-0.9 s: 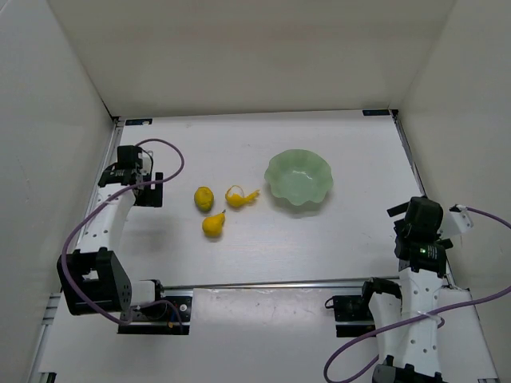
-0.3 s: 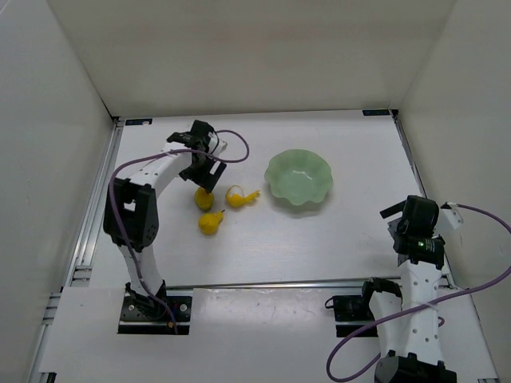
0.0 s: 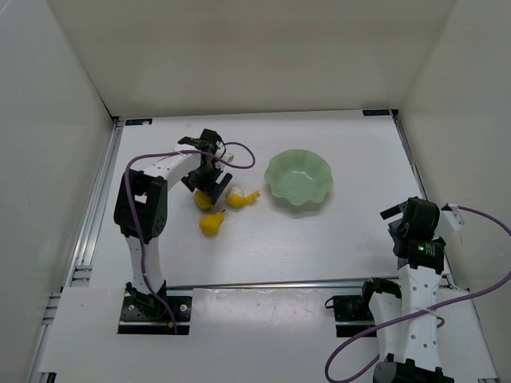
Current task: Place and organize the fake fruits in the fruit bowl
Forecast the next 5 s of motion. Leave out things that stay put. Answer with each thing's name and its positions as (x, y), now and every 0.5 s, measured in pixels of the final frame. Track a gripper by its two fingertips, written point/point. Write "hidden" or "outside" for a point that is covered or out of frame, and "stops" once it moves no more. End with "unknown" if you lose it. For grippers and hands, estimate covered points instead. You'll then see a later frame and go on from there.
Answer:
yellow-green citrus fruit: (203, 199) (204, 196) (270, 158) (301, 165) (307, 172) stops
yellow pear: (211, 223) (211, 223) (211, 223) (211, 223) (211, 223) (211, 223) (210, 224) (201, 206) (240, 189) (287, 175) (287, 175)
robot's left gripper: (194, 191)/(214, 203) (199, 191)/(212, 198) (263, 134)/(276, 147) (297, 148)/(310, 171) (166, 126)/(194, 136) (130, 176)/(158, 178) (124, 179)/(152, 179) (119, 182)/(147, 182) (155, 177)/(181, 186) (220, 182)/(239, 199) (224, 202)/(238, 214)
robot's right gripper: (391, 215)/(407, 241) (390, 215)/(406, 241) (376, 215)/(395, 237) (358, 205)/(381, 222) (266, 204)/(293, 198) (214, 207)/(238, 216) (201, 215)/(220, 230) (186, 201)/(201, 210) (264, 160)/(281, 162) (295, 159)/(323, 161) (320, 178)/(349, 183)

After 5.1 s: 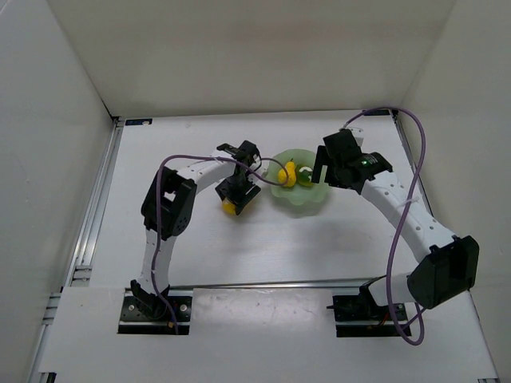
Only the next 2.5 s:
partly peeled yellow lemon: (233, 203) (249, 164) (302, 177) (301, 188) stops
robot's left gripper: (225, 202)/(239, 214) (239, 162)/(254, 175) (286, 169)/(298, 184) (270, 132)/(290, 151) (119, 195)/(147, 197) (103, 213)/(133, 208)
robot's right gripper: (320, 178)/(349, 183) (331, 184)/(360, 193) (375, 187)/(401, 207) (377, 191)/(404, 211) (366, 213)/(392, 231) (370, 204)/(394, 223)

